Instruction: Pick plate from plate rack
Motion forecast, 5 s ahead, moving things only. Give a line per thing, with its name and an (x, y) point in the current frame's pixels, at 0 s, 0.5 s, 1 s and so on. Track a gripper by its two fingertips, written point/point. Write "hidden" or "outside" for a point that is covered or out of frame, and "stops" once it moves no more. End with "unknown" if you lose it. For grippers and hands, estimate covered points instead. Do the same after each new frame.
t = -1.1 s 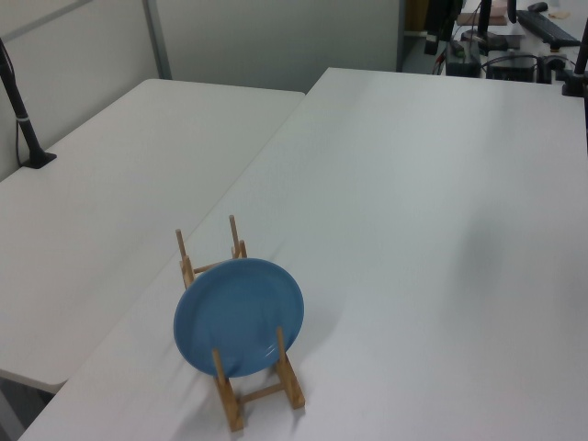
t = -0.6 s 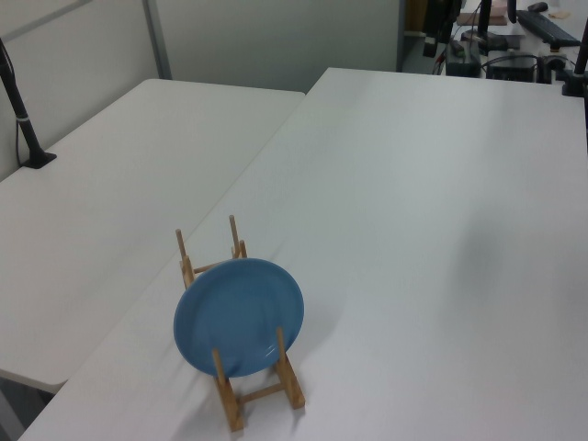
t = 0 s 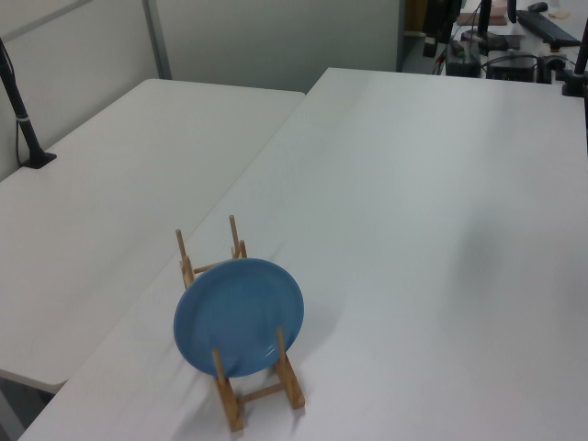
blue plate: (239, 317) (239, 317) (239, 317) (239, 317) (239, 317) (239, 317) (239, 317) (239, 317) (239, 317) (234, 315) (219, 294)
gripper: (442, 43)/(428, 57) (442, 44)/(428, 57) (442, 44)/(428, 57) (427, 60)/(429, 76) (376, 98)/(374, 126) (324, 150)/(311, 185) (300, 212)/(278, 248) (283, 233)/(258, 271) (277, 244)/(253, 282) (265, 268)/(259, 279) (260, 266)/(258, 270)

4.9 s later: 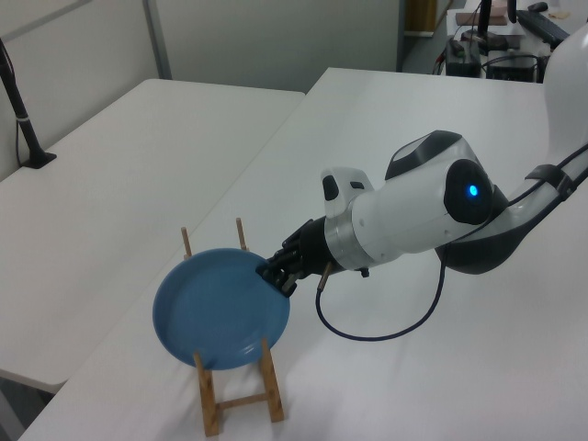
blue plate: (221, 309) (210, 244) (269, 172) (392, 144) (424, 162) (425, 194) (427, 204) (426, 214) stops
gripper: (262, 270)/(259, 273) (253, 215)/(250, 218) (304, 134)/(301, 136) (404, 101)/(404, 102) (429, 131)/(429, 132) (425, 164)/(424, 165) (429, 175)/(429, 176) (431, 171)/(430, 181) (428, 110)/(420, 122) (469, 38)/(452, 48) (464, 39)/(445, 49)

